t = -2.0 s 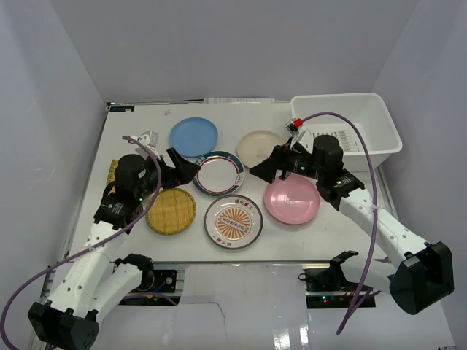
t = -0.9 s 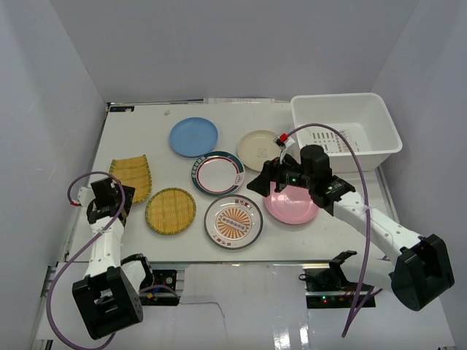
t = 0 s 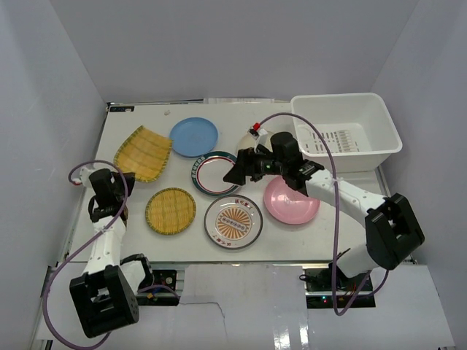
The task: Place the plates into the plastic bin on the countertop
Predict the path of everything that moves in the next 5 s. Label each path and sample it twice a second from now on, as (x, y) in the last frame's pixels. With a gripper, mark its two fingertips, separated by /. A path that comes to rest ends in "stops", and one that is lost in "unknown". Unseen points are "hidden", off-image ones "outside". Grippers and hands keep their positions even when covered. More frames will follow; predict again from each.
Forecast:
fan-shaped bamboo plate: (143, 154) (194, 150) (284, 114) (335, 115) (331, 130) (327, 138) stops
blue plate: (193, 137) (193, 137) (193, 137) (193, 137) (189, 138) (193, 129) (214, 140) (279, 118) (313, 133) (325, 138) (325, 138)
green-rimmed white plate: (218, 174) (218, 174) (218, 174) (218, 174) (222, 180) (225, 185) (225, 185) (226, 185) (231, 185) (230, 178) (230, 168)
orange sunburst plate: (233, 222) (233, 222) (233, 222) (233, 222) (237, 231) (240, 237) stops
robot's left gripper: (132, 174)/(132, 173) (176, 164)/(176, 164) (177, 158)/(188, 147) (172, 154)/(185, 141) (179, 150)/(179, 150) (168, 138)/(168, 138) (194, 154)/(194, 154) (192, 159)/(207, 153) (203, 182)/(214, 180) (204, 170)/(204, 170) (203, 160)/(203, 160)
robot's right gripper: (224, 178)/(237, 172) (212, 156)/(227, 155) (261, 129)/(264, 131) (348, 123)/(351, 126) (344, 120)/(361, 133) (260, 126)/(278, 125) (234, 138)/(237, 138) (327, 113)/(330, 114) (341, 124)/(360, 137) (267, 149)/(283, 147) (244, 168)/(258, 166)

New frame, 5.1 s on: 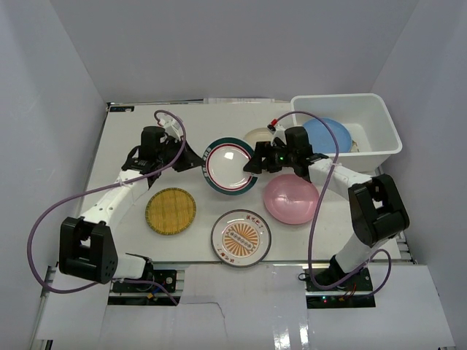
green-rimmed white plate: (230, 166) (280, 122) (318, 135) (326, 140) (325, 140) (325, 140) (325, 140) hidden hidden hidden hidden
orange sunburst plate: (241, 238) (241, 238) (241, 238) (242, 239) (242, 227) (240, 212) (286, 129) (314, 122) (320, 130) (326, 138) (326, 139)
beige plate: (266, 148) (266, 148) (266, 148) (266, 148) (266, 148) (266, 148) (266, 148) (266, 148) (266, 148) (266, 148) (261, 128)
robot's left gripper: (204, 161)/(204, 161) (196, 176)/(211, 172) (210, 217)/(228, 219) (216, 230)/(219, 230) (220, 218)/(220, 218) (218, 201)/(219, 201) (192, 171)/(215, 176) (182, 183)/(205, 188) (174, 177)/(198, 181) (159, 171)/(184, 171) (159, 171)/(184, 172)
robot's right gripper: (244, 168)/(257, 166) (302, 127)/(302, 127) (345, 128)/(361, 141) (301, 128)/(319, 133) (258, 194)/(272, 188) (257, 203)/(258, 202) (297, 137)/(298, 137) (347, 136)/(353, 140) (296, 122)/(309, 123) (243, 167)/(255, 157) (234, 157)/(234, 157)

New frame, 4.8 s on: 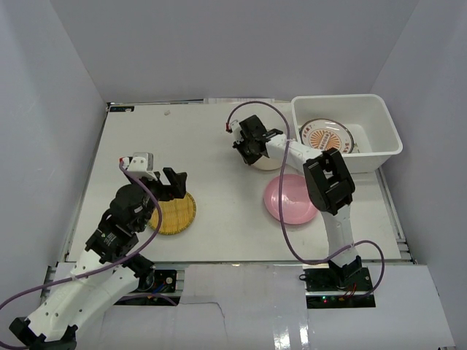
beige plate: (266, 149) (265, 109) (333, 131) (338, 136) (335, 136) (335, 136) (335, 136) hidden hidden hidden hidden
pink plate: (292, 199) (292, 199) (292, 199) (292, 199) (279, 197) (327, 128) (337, 122) (328, 135) stops
round bamboo plate: (171, 211) (171, 211) (171, 211) (171, 211) (171, 211) (171, 211) (171, 211) (171, 211) (178, 198) (236, 157) (329, 116)
robot's left gripper: (159, 171)/(185, 172) (159, 171)/(184, 172) (160, 172)/(185, 172) (160, 172)/(186, 172) (161, 172)/(187, 173) (161, 172)/(186, 173) (160, 172)/(185, 172) (141, 171)/(167, 166) (142, 172)/(168, 167) (145, 172)/(171, 168) (151, 172)/(176, 169)
robot's right gripper: (245, 162)/(245, 161) (248, 109)/(248, 109) (307, 132)/(325, 129) (258, 191)/(273, 184) (263, 206)/(264, 205) (288, 104)/(288, 104) (313, 120)/(330, 118) (211, 171)/(227, 165) (182, 211)/(182, 211) (250, 130)/(250, 130) (347, 131)/(359, 142)

